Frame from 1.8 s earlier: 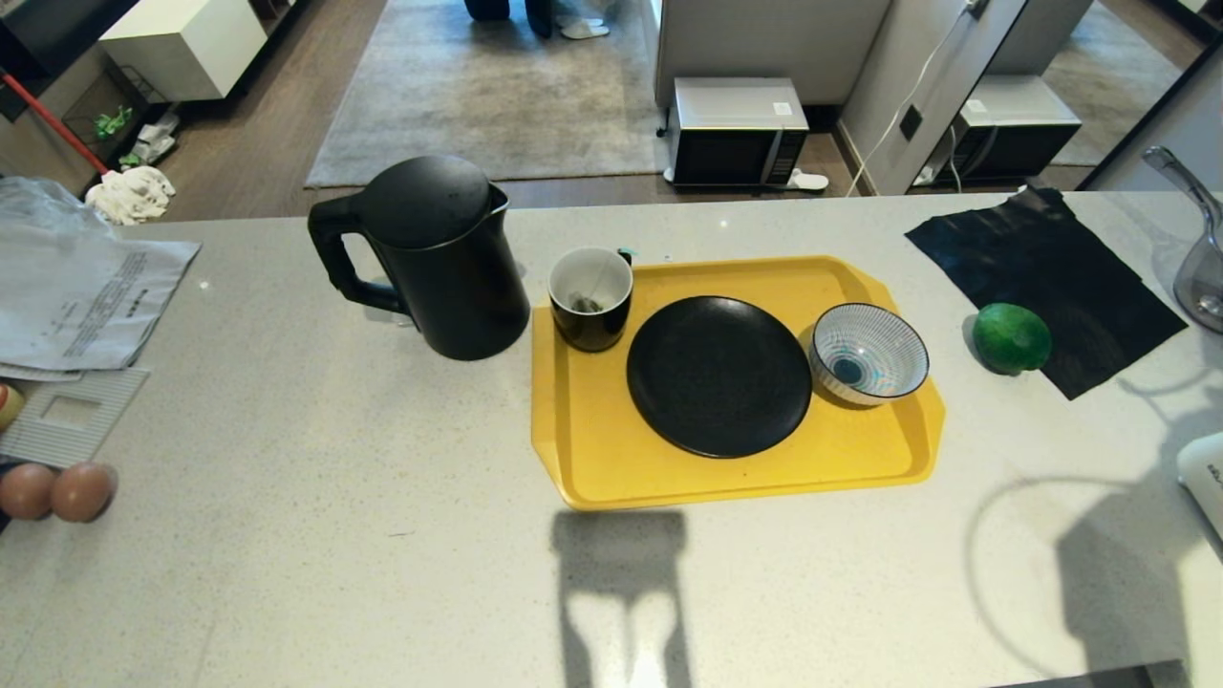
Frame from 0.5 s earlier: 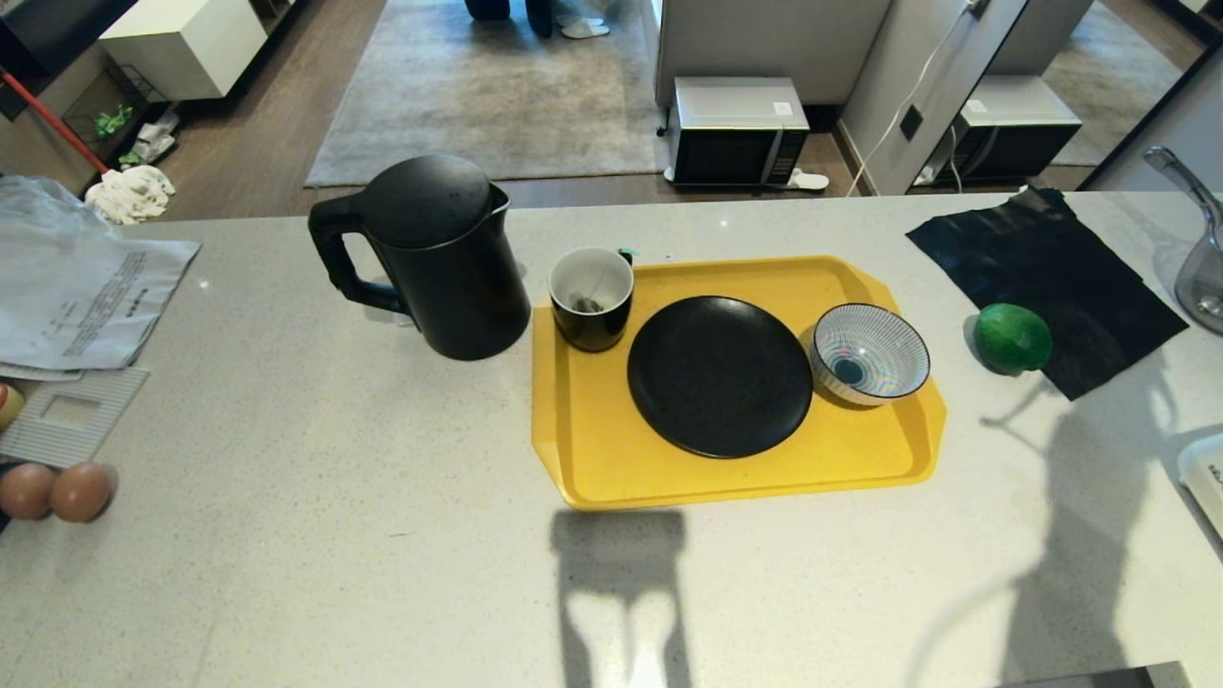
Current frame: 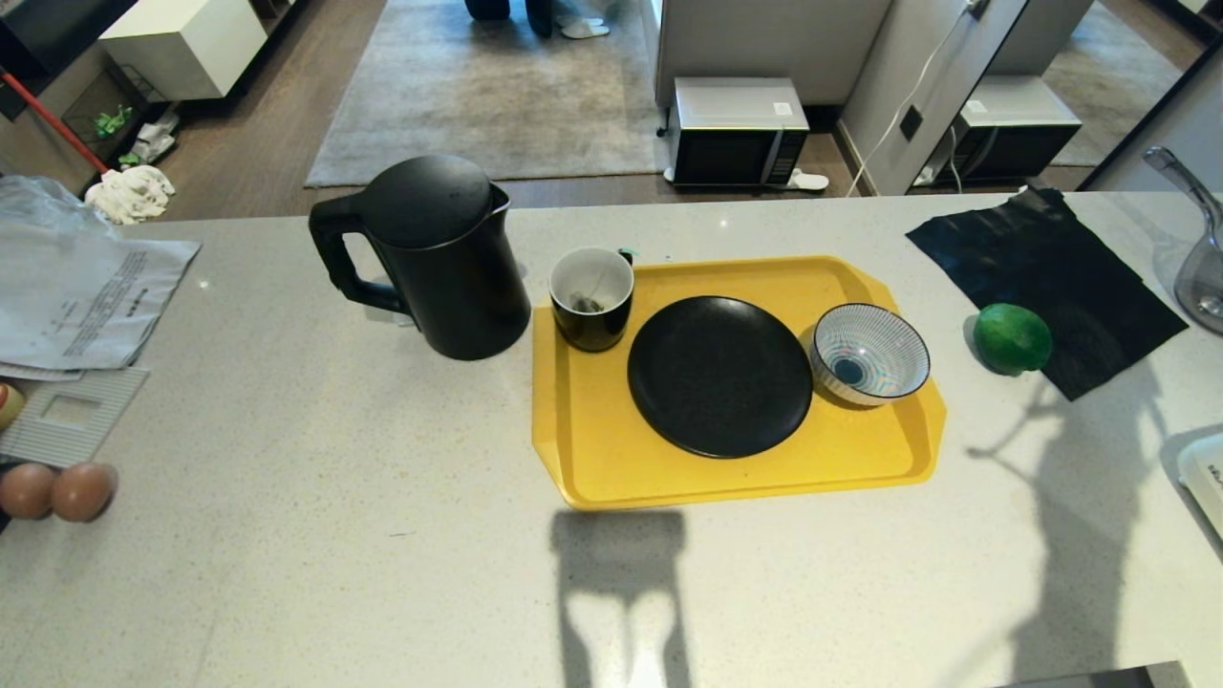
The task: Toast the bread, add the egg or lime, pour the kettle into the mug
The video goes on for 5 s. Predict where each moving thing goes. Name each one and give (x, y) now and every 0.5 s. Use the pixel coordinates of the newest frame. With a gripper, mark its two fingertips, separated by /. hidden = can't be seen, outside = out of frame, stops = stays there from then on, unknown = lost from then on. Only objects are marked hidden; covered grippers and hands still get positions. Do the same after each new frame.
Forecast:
green bread slice: hidden hidden hidden hidden hidden hidden hidden hidden hidden (1152, 241) (1070, 207)

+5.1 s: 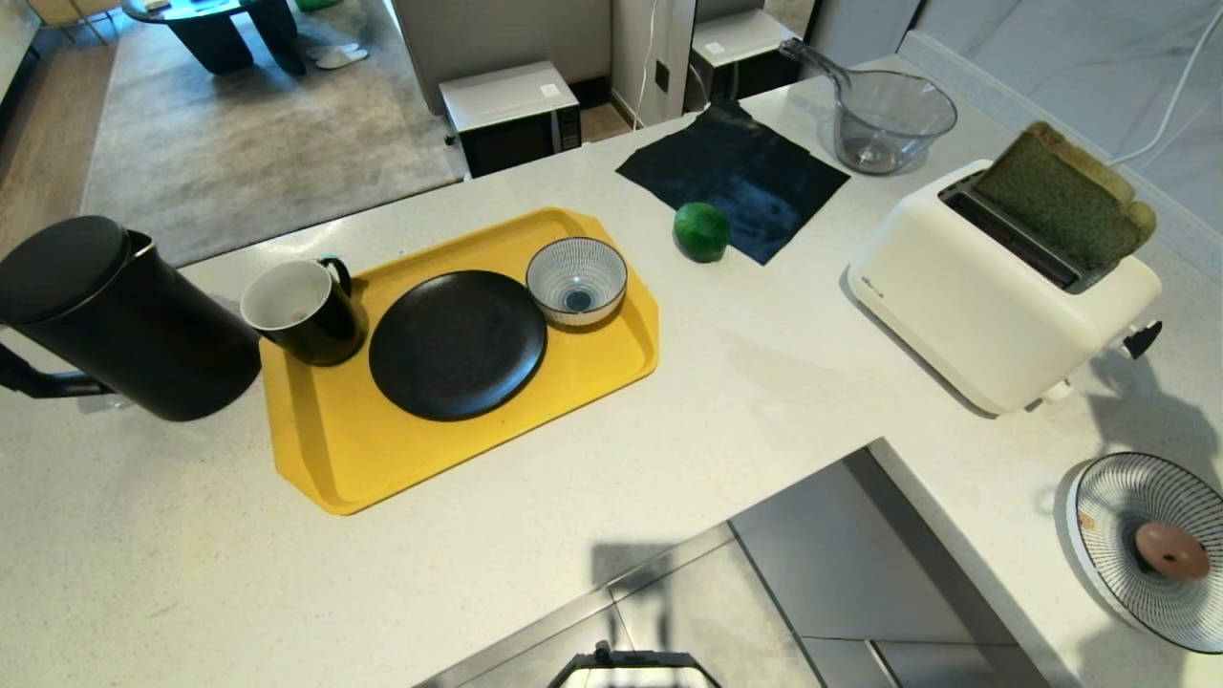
robot's right gripper: outside outside outside outside outside outside outside outside outside (1154, 148)/(1155, 149) (1114, 166)/(1115, 166)

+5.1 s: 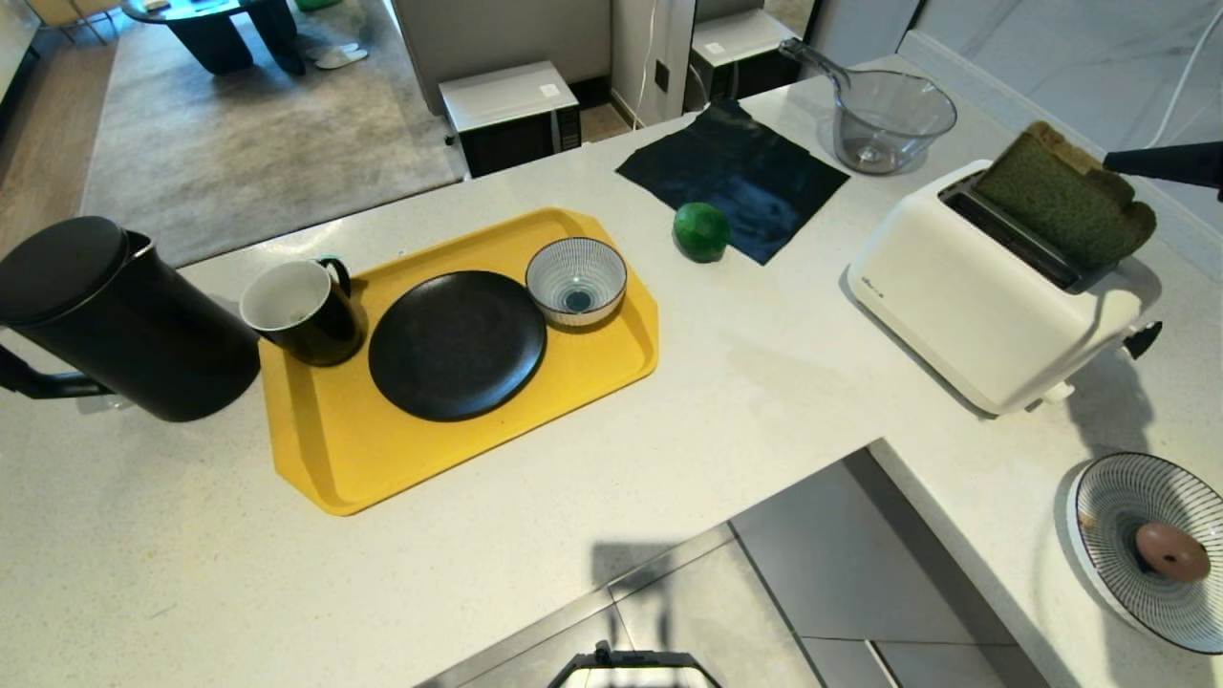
robot's right gripper: (1111, 167)/(1112, 167) (1094, 169)/(1095, 169) (1086, 176)/(1086, 176) (1084, 183)/(1085, 183) (1094, 171)/(1095, 171) (1126, 139)/(1127, 140) outside (1220, 327)/(1221, 327) (1197, 344)/(1198, 344) (1162, 344)/(1163, 344) (1146, 335)/(1147, 335)

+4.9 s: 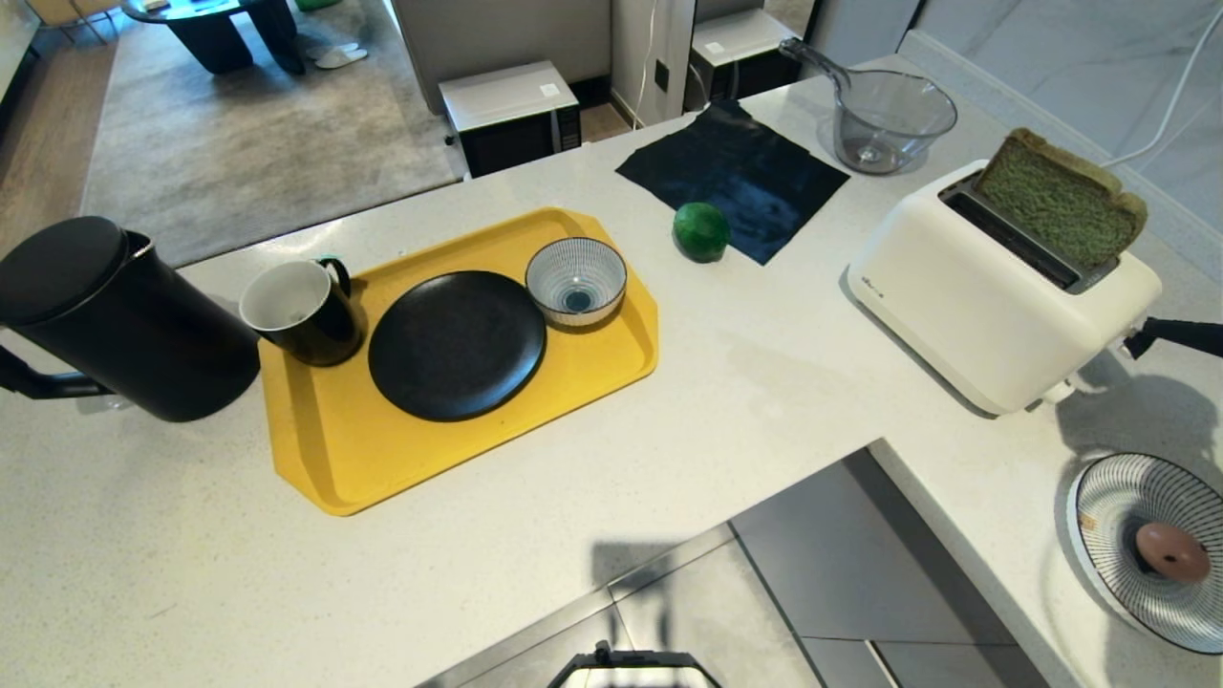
black toaster lever: (1139, 342) (1132, 346) (1118, 353) (1104, 362) (1098, 364) (1096, 366) stops
robot's right gripper: (1152, 333)/(1152, 333) (1137, 343)/(1138, 343) (1112, 355)/(1113, 355) (1102, 360)/(1103, 360) (1100, 362)/(1101, 362) stops

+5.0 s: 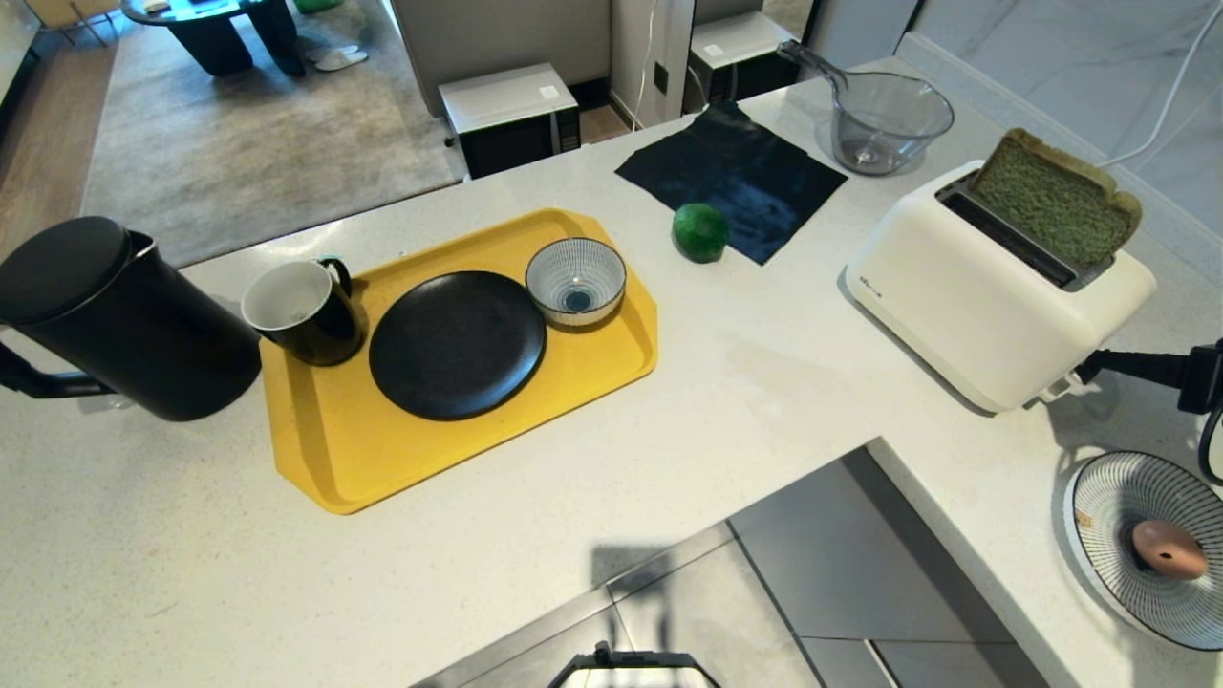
black toaster lever: (1087, 369) (1087, 369) (1087, 369) (1092, 365) (1134, 343) stops
robot's right gripper: (1093, 363)/(1093, 363) (1093, 363)/(1094, 363) (1094, 362)/(1095, 362) (1096, 362)/(1097, 362) (1164, 337)/(1164, 338) outside outside outside (1204, 279)/outside (1160, 293)/outside (1104, 270)/(1171, 245)

